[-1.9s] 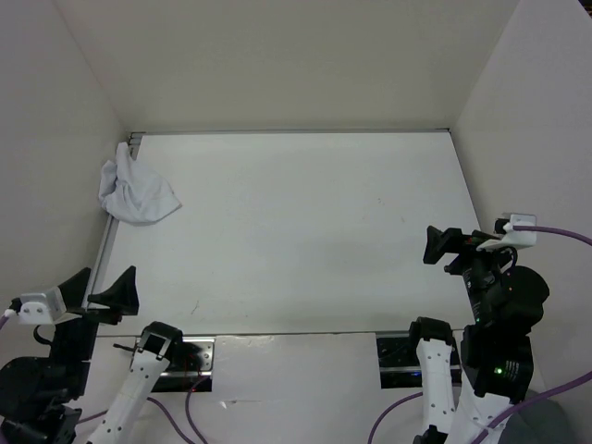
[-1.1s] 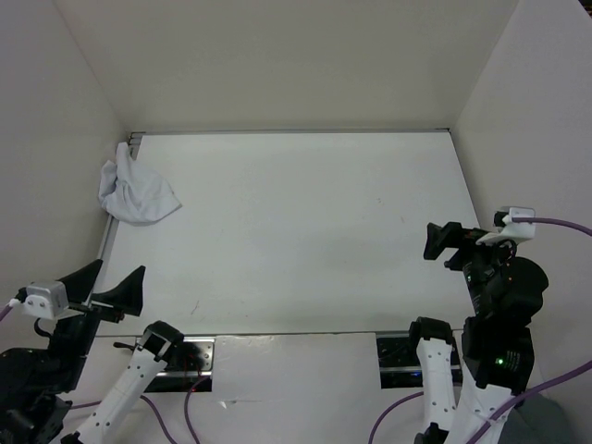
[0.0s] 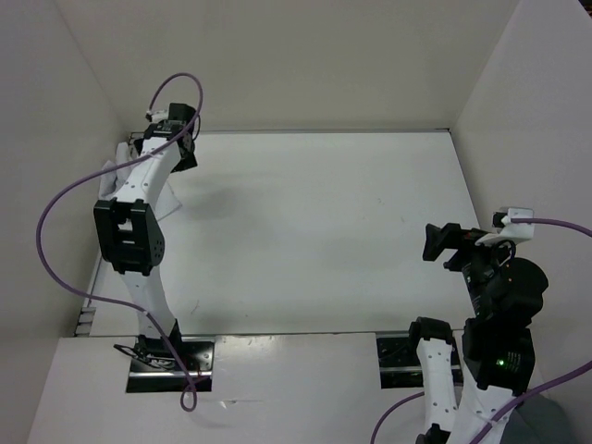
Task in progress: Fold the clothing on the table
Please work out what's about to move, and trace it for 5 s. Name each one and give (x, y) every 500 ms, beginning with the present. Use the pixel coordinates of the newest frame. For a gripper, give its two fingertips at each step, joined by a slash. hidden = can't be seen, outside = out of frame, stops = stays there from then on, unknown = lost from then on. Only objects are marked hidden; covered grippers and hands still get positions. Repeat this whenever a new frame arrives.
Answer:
white cloth garment: (135, 189) (135, 189) (135, 189) (135, 189) (181, 201) (296, 233) (317, 239) stops
robot's left gripper: (150, 177)/(179, 169) (164, 205)/(189, 199) (166, 204)/(187, 199) (166, 203)/(172, 201) (219, 206)/(219, 206) (258, 209)/(288, 203) (303, 251)/(332, 251) (296, 255)/(323, 261) (304, 256)/(327, 262) (311, 255)/(332, 262) (320, 259)/(322, 259)

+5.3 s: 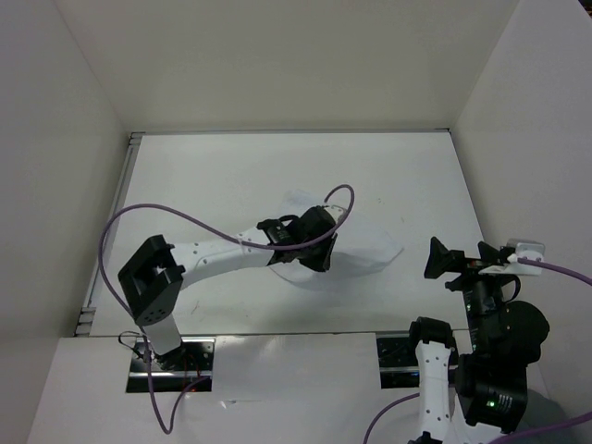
white cloth garment: (320, 241) (324, 249) (324, 249) (314, 238) (296, 220) (295, 218) (295, 218) (293, 222) (290, 228) (290, 228) (292, 224)
robot's left gripper: (325, 266)/(329, 268) (297, 294)/(319, 306) (288, 249)/(288, 249) (273, 233)/(273, 233) (248, 181)/(250, 180) (260, 226)/(282, 216) (258, 272)/(282, 260) (265, 271)/(270, 268) (248, 277)/(255, 271) (248, 270)/(258, 263) (248, 264)/(256, 258)
robot's right gripper: (436, 233)/(480, 237) (437, 235)/(482, 240) (438, 235)/(482, 240) (438, 236)/(484, 242) (439, 236)/(484, 242) (440, 233)/(484, 240) (440, 233)/(484, 240) (440, 233)/(484, 240) (372, 195)/(400, 192) (346, 234)/(366, 234) (343, 253)/(345, 253)

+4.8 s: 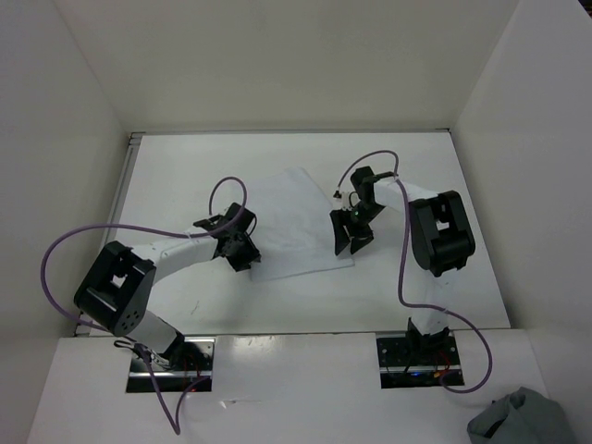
white cloth garment: (290, 228) (297, 216) (298, 210) (303, 186) (306, 195) (310, 180) (312, 189) (318, 215) stops
robot's left gripper: (249, 265)/(258, 259) (253, 237)/(258, 235) (253, 239)/(255, 238) (260, 142)/(260, 142) (259, 244)/(259, 244) (276, 165)/(276, 165) (260, 169)/(260, 169) (248, 243)/(271, 237) (261, 279)/(283, 273) (277, 283)/(293, 280) (277, 273)/(292, 269)
robot's right gripper: (336, 253)/(351, 252) (345, 250)/(345, 250) (348, 238)/(348, 238) (357, 140)/(357, 140) (357, 237)/(357, 237) (352, 165)/(352, 165) (364, 180)/(364, 180) (365, 234)/(382, 225) (376, 252)/(395, 245) (376, 256)/(395, 253) (374, 254)/(389, 252)

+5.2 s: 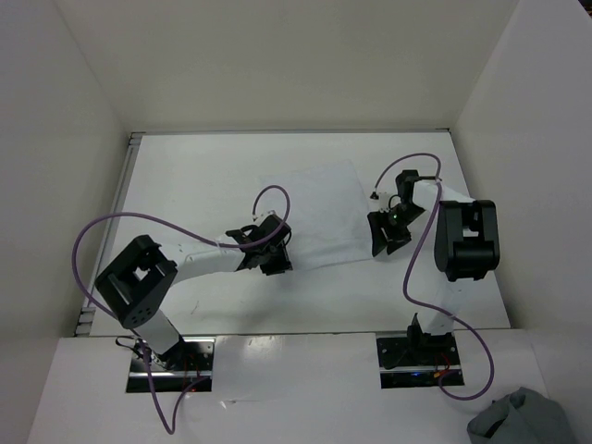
white cloth garment: (319, 218) (320, 218) (315, 226) (301, 240) (295, 239) (292, 234) (294, 225) (295, 231) (300, 248) (304, 255) (301, 249)
robot's left gripper: (283, 269)/(291, 267) (287, 269)/(287, 269) (273, 251)/(273, 251) (254, 266)/(254, 266) (256, 247)/(256, 247) (234, 228)/(234, 228) (237, 225)/(237, 225) (249, 238)/(249, 238) (250, 275)/(250, 275) (264, 261)/(264, 261) (248, 251)/(248, 251)
robot's right gripper: (373, 255)/(386, 252) (375, 256)/(375, 256) (382, 244)/(382, 244) (371, 245)/(371, 245) (345, 220)/(345, 220) (336, 222)/(336, 222) (339, 192)/(339, 192) (349, 205)/(349, 205) (358, 230)/(358, 230) (342, 229)/(342, 229) (332, 219)/(332, 219)

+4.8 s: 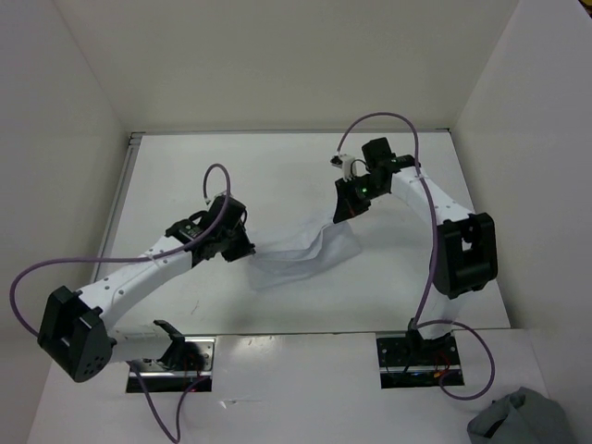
white cloth garment: (302, 253) (300, 243) (300, 237) (303, 233) (303, 233) (303, 233) (303, 233) (303, 233) (303, 233) (304, 232) (307, 227)
robot's left gripper: (253, 250)/(253, 250) (241, 240)/(241, 240) (243, 225)/(245, 224) (223, 210)/(249, 199) (238, 224)/(258, 220) (241, 225)/(256, 222) (242, 229)/(257, 227) (247, 225)/(258, 223) (250, 225)/(256, 223) (252, 220)/(252, 220) (253, 205)/(253, 205)
robot's right gripper: (334, 221)/(334, 221) (337, 210)/(337, 210) (335, 206)/(335, 206) (341, 191)/(362, 191) (339, 190)/(356, 184) (326, 199)/(341, 192) (326, 198)/(340, 191) (322, 199)/(334, 192) (324, 197)/(329, 194) (327, 195)/(327, 195) (343, 190)/(343, 190)

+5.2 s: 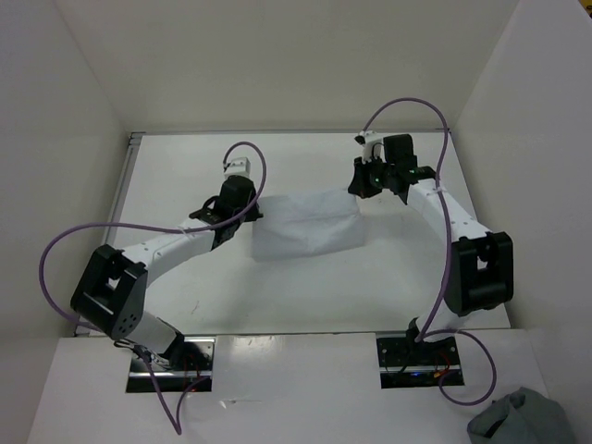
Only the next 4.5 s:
robot's left gripper: (256, 205)/(256, 205) (262, 214)/(262, 214) (257, 213)/(257, 213) (253, 209)/(254, 209) (228, 209)/(256, 202) (281, 215)/(281, 215) (280, 218)/(280, 218) (304, 200)/(312, 201) (302, 216)/(306, 217) (298, 220)/(302, 220)
robot's right gripper: (350, 189)/(350, 189) (351, 204)/(351, 204) (350, 201)/(350, 201) (346, 195)/(351, 194) (352, 184)/(358, 183) (331, 219)/(331, 219) (333, 216)/(339, 217) (359, 218)/(368, 219) (354, 225)/(354, 225) (341, 250)/(341, 250)

